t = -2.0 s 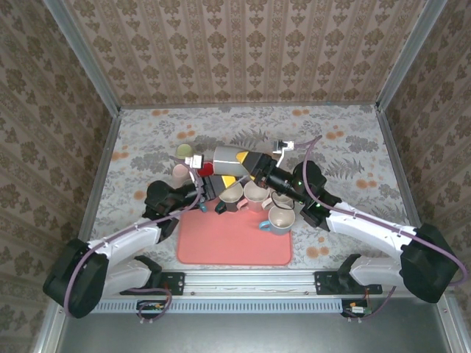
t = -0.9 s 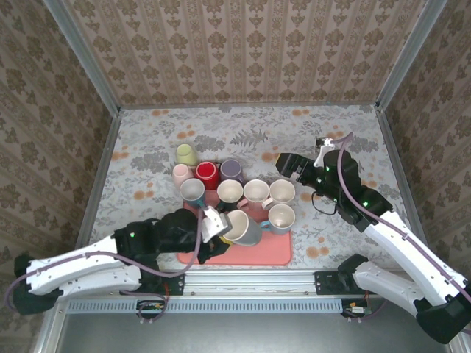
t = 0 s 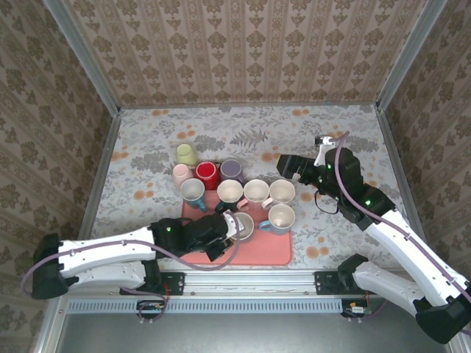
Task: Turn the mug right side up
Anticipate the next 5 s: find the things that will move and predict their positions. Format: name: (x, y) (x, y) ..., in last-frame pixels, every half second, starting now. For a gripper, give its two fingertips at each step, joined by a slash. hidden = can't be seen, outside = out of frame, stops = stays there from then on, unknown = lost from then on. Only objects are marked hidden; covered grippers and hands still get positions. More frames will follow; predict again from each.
gray mug: (241, 228) (242, 227) (245, 220) (248, 220) stops
robot's left gripper: (228, 236)/(230, 240) (228, 236)/(231, 239) (233, 229)/(235, 233) (238, 227)/(242, 232) (235, 221)/(243, 231) (233, 212)/(242, 222) (205, 164)/(218, 167) (168, 149)/(187, 145) (169, 153)/(191, 144) (176, 159)/(193, 152) (174, 154)/(190, 147)
robot's right gripper: (281, 158)/(304, 162) (281, 158)/(305, 162) (282, 160)/(305, 163) (281, 160)/(304, 164) (280, 161)/(303, 164) (279, 161)/(302, 164) (275, 164)/(299, 166) (272, 167)/(295, 168) (269, 170)/(292, 170) stops

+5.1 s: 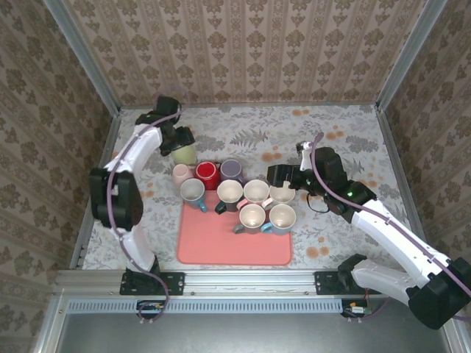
light green mug: (184, 153) (203, 155) (220, 186) (219, 195) (217, 185) (213, 180) (211, 179) (209, 185) (204, 205) (199, 225) (194, 228)
robot's left gripper: (172, 149)/(188, 142) (190, 151)/(206, 153) (211, 185)/(224, 200) (213, 193)/(220, 213) (213, 179)/(220, 198) (208, 174)/(216, 191) (207, 176)/(214, 192) (206, 172)/(217, 197) (177, 167)/(200, 191) (140, 165)/(173, 171) (137, 168)/(170, 172)
robot's right gripper: (269, 170)/(292, 170) (271, 166)/(294, 166) (272, 168)/(295, 168) (271, 169)/(292, 170) (253, 169)/(264, 179) (228, 175)/(234, 184) (224, 178)/(225, 179) (226, 177)/(227, 179) (252, 179)/(255, 179) (215, 228)/(217, 224) (204, 230)/(206, 227)

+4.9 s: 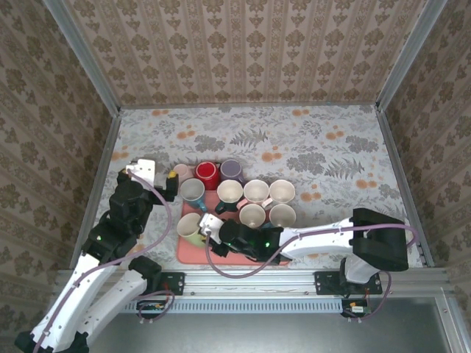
light green mug: (193, 229) (197, 224) (210, 219) (214, 218) (218, 218) (222, 217) stops
robot's left gripper: (137, 168)/(170, 172) (137, 167)/(170, 170) (137, 167)/(170, 170) (138, 168)/(171, 171) (138, 168)/(171, 171) (140, 168)/(173, 171) (152, 153)/(183, 153) (147, 170)/(169, 152) (164, 181)/(181, 161) (172, 181)/(187, 165) (176, 178)/(188, 166)
robot's right gripper: (204, 233)/(206, 230) (209, 232)/(211, 229) (219, 228)/(222, 226) (225, 227)/(228, 225) (227, 227)/(234, 222) (229, 227)/(235, 223) (221, 211)/(233, 202) (239, 192)/(252, 184) (251, 199)/(264, 190) (255, 200)/(267, 192) (255, 201)/(268, 194)

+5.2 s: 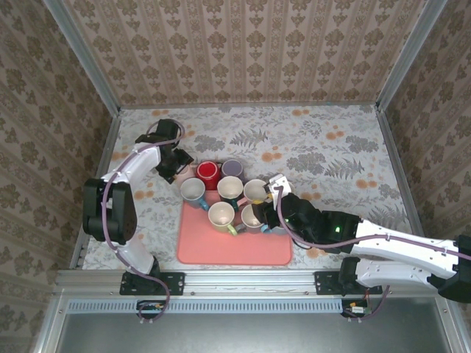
pale pink mug: (184, 174) (177, 176) (172, 173) (178, 156) (187, 149) (196, 142) (198, 141) (198, 157) (194, 186) (184, 215) (179, 237)
robot's left gripper: (176, 177)/(188, 166) (168, 178)/(180, 167) (159, 174)/(172, 164) (165, 158)/(178, 152) (183, 145)/(195, 149) (186, 145)/(198, 152) (183, 146)/(196, 154) (162, 144)/(188, 148) (116, 167)/(146, 155) (96, 183)/(124, 164) (96, 185)/(124, 165)
robot's right gripper: (255, 201)/(268, 194) (255, 201)/(268, 194) (254, 201)/(268, 194) (254, 188)/(268, 182) (233, 161)/(244, 163) (212, 145)/(219, 153) (212, 141)/(214, 144) (217, 148)/(219, 150) (204, 189)/(207, 187) (191, 221)/(194, 218) (191, 244)/(193, 240)

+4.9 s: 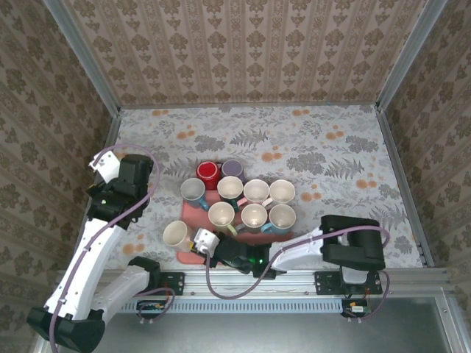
pale pink mug: (180, 236) (177, 240) (185, 242) (185, 240) (185, 238) (188, 232) (191, 223) (194, 218) stops
robot's left gripper: (96, 185)/(124, 165) (97, 184)/(125, 165) (98, 184)/(126, 164) (98, 182)/(126, 163) (98, 182)/(126, 162) (99, 183)/(126, 163) (100, 183)/(127, 163) (101, 182)/(128, 163) (103, 181)/(131, 162) (107, 178)/(135, 161) (121, 170)/(152, 158)
robot's right gripper: (191, 242)/(192, 238) (188, 247)/(190, 244) (195, 249)/(197, 246) (195, 246)/(199, 241) (196, 250)/(202, 242) (196, 242)/(199, 239) (202, 230)/(206, 227) (196, 233)/(208, 224) (197, 236)/(212, 224) (198, 233)/(211, 219) (201, 196)/(215, 184)

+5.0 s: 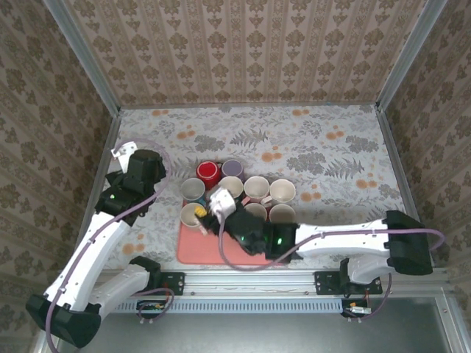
purple mug: (233, 173) (233, 173) (233, 173) (234, 173) (239, 171) (255, 162) (256, 162) (257, 147) (262, 126) (264, 117) (254, 124)
robot's left gripper: (118, 172)/(149, 160) (138, 162)/(170, 156) (145, 166)/(176, 161) (150, 168)/(179, 162) (152, 168)/(182, 162) (153, 168)/(182, 162) (153, 168)/(183, 162) (153, 168)/(182, 162) (169, 163)/(196, 160) (225, 151)/(234, 150) (245, 144)/(245, 145)
robot's right gripper: (198, 206)/(212, 193) (221, 156)/(238, 147) (228, 163)/(249, 150) (226, 170)/(246, 158) (226, 172)/(245, 161) (245, 159)/(266, 151) (245, 160)/(265, 153) (248, 151)/(267, 146) (267, 99)/(285, 106) (268, 108)/(276, 118) (259, 113)/(263, 121)

